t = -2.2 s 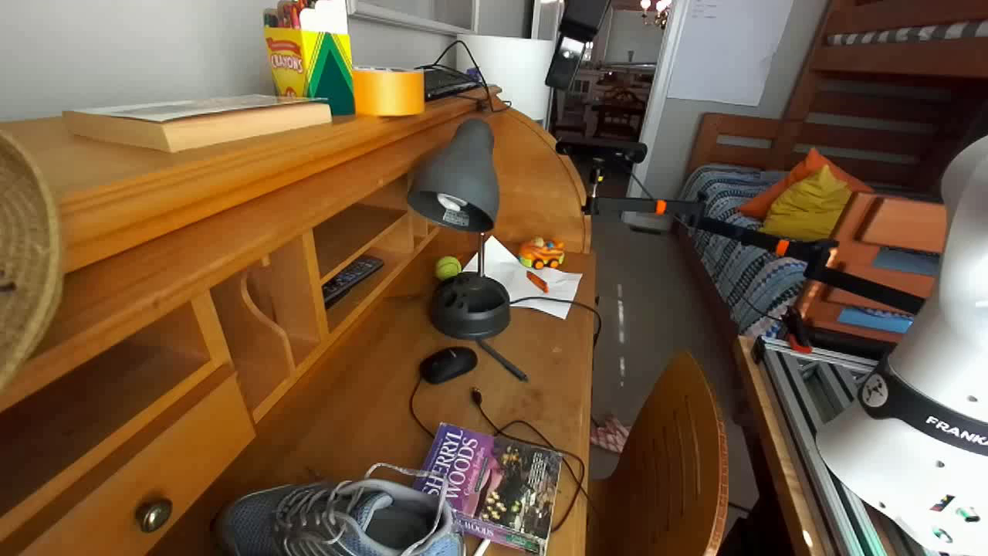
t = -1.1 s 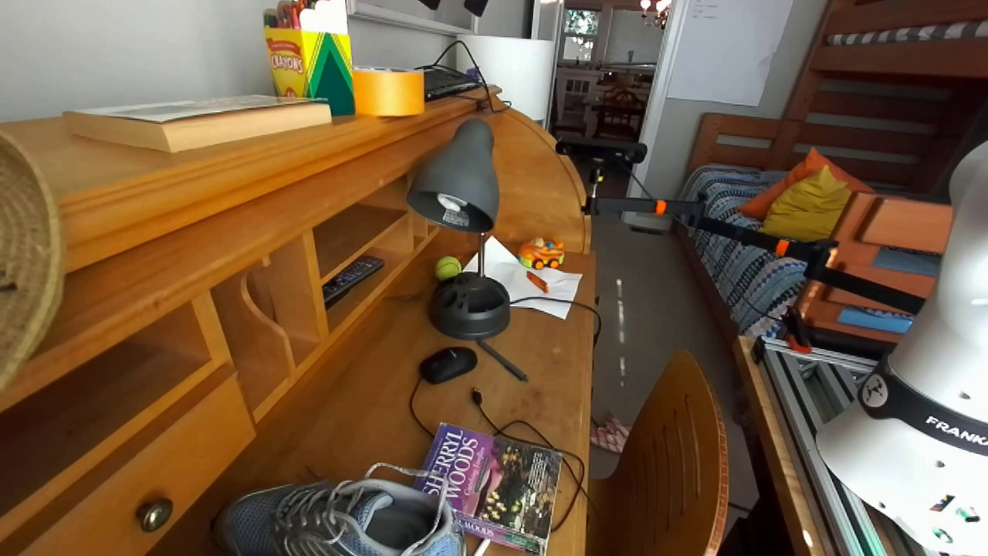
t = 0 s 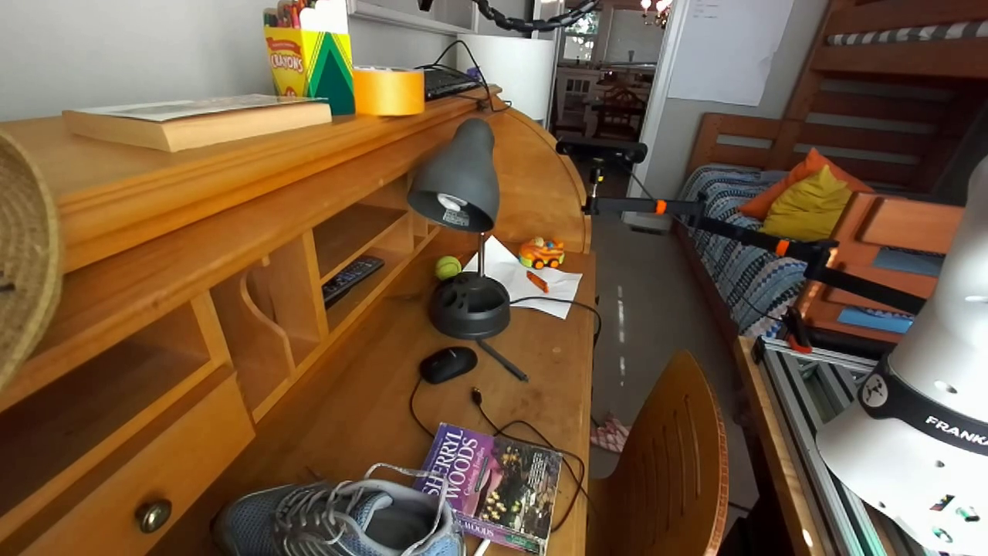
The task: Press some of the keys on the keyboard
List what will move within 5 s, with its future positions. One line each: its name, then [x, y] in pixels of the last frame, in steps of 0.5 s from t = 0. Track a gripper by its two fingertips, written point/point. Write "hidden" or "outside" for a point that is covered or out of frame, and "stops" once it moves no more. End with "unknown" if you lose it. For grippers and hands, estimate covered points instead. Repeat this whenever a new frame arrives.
gripper: [423, 4]/[422, 4] [408, 35]/[407, 35] [407, 59]/[407, 59] [404, 73]/[403, 73] [400, 73]/[400, 73] [398, 75]/[398, 75] [396, 80]/[395, 80] [396, 80]/[396, 80] [401, 61]/[401, 61] stops

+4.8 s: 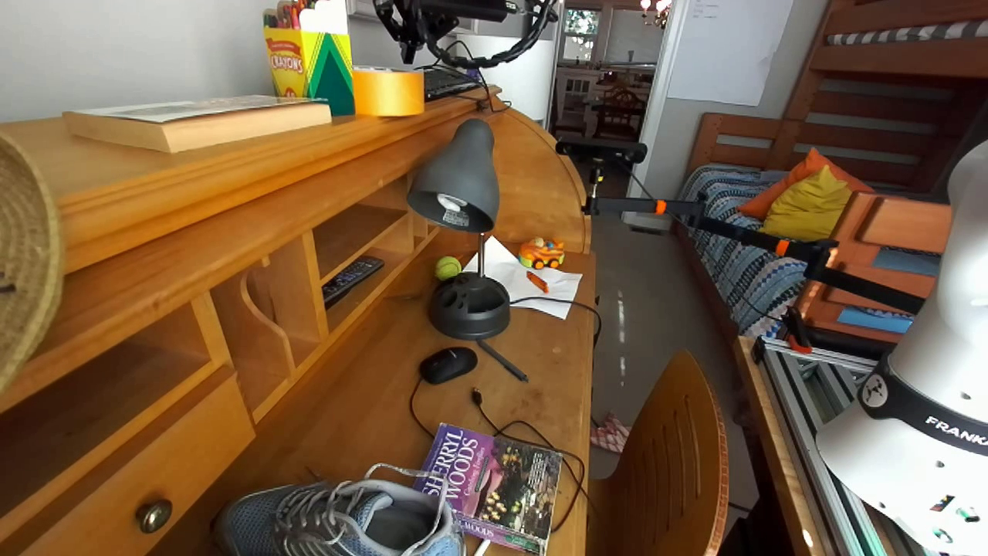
gripper: [407, 59]/[407, 59] [407, 68]/[407, 68] [405, 73]/[405, 73] stops

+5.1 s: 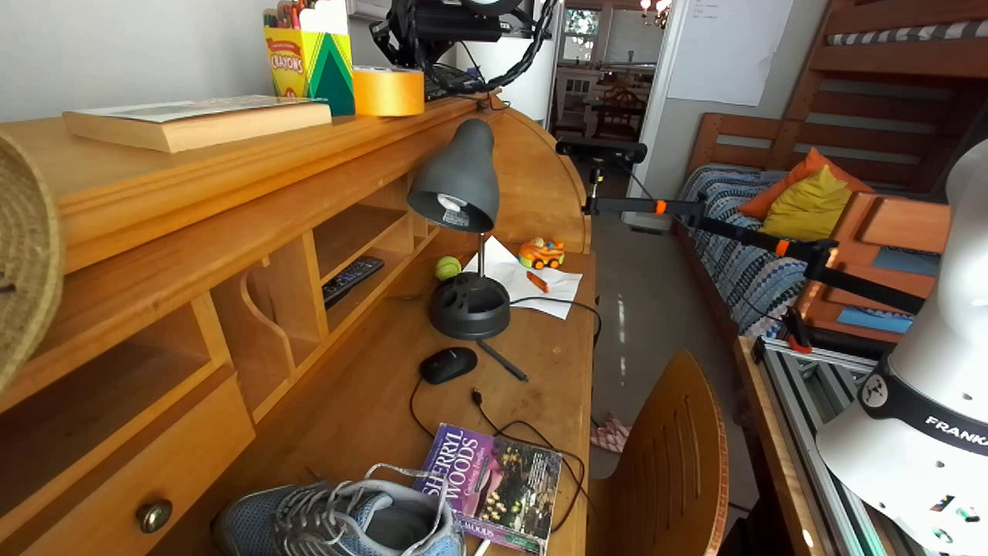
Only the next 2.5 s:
gripper: [405, 81]/[405, 81] [405, 81]/[405, 81] [405, 81]/[405, 81] [405, 80]/[405, 81] [407, 62]/[406, 62] [460, 4]/[432, 2]

